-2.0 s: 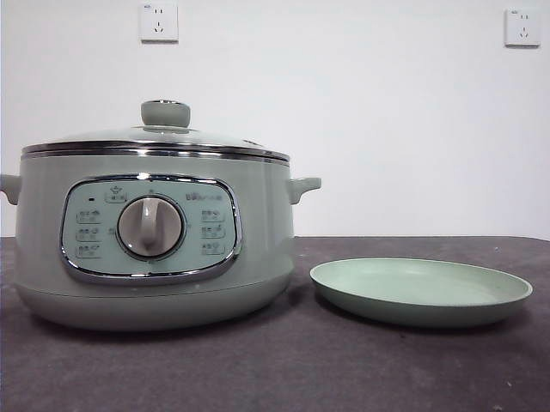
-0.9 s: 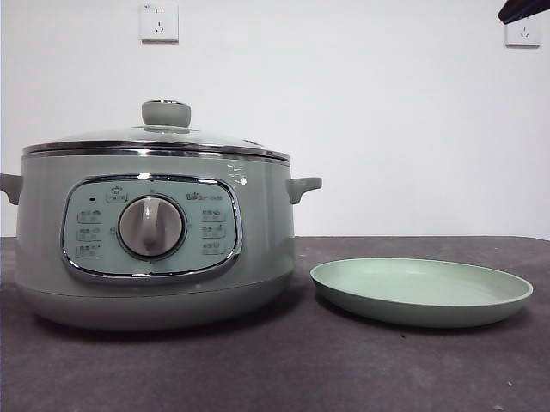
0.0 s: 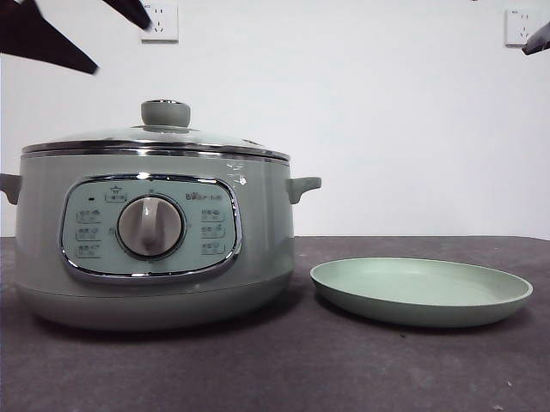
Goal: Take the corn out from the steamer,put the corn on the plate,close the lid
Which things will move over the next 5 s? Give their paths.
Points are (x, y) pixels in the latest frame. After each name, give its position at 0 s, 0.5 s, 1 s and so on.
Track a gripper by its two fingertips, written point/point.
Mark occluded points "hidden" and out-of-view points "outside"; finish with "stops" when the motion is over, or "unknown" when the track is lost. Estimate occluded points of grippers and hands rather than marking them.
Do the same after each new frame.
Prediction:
glass steamer lid: (156, 137) (156, 137) (156, 137) (156, 137) (138, 87) (93, 0) hidden (0, 0) (37, 1) (63, 5) (66, 8)
yellow corn cob: hidden hidden hidden hidden hidden hidden hidden hidden (388, 35) (406, 145) (416, 252)
left gripper: (95, 70)/(149, 27) (134, 106)/(193, 83) (140, 128)/(194, 118) (148, 124)/(191, 118) (125, 58)/(171, 53) outside outside outside outside outside outside
right gripper: (473, 0)/(523, 51) (474, 1)/(527, 55) (475, 2)/(527, 55) (472, 2)/(523, 56) (406, 23)/(456, 78) (272, 43)/(326, 91) (149, 140)/(212, 157) (160, 209)/(200, 210) (289, 117)/(316, 108) (386, 156)/(413, 142) (397, 263)/(427, 247)

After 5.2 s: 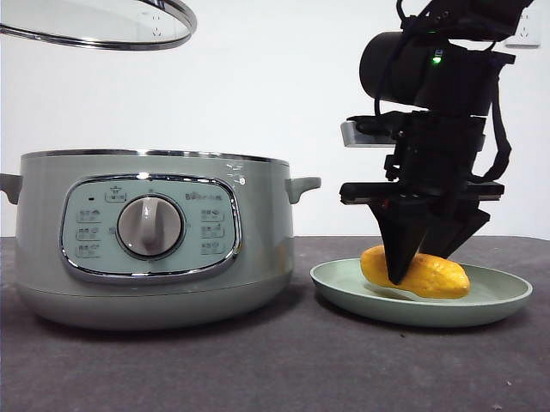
glass steamer lid: (66, 9) (82, 24) (110, 61) (136, 103) (156, 132) (156, 138) stops
yellow corn cob: (414, 273) (436, 278) stops
left gripper: outside outside (96, 19)/(139, 19) (127, 69)/(170, 71) (150, 108)/(193, 108) (151, 123)/(192, 118) (146, 113)/(196, 103) (123, 75)/(175, 57) (80, 44)/(104, 31) (34, 54)/(34, 47) (20, 84)/(22, 78)
right gripper: (396, 283)/(426, 267) (413, 288)/(454, 273) (406, 274)/(470, 263) (406, 191)/(471, 191) (423, 134)/(489, 138) (441, 134)/(509, 138) (443, 132)/(510, 137) (458, 106)/(511, 110) (500, 73)/(522, 78) (544, 80)/(548, 88) (545, 81)/(548, 88)

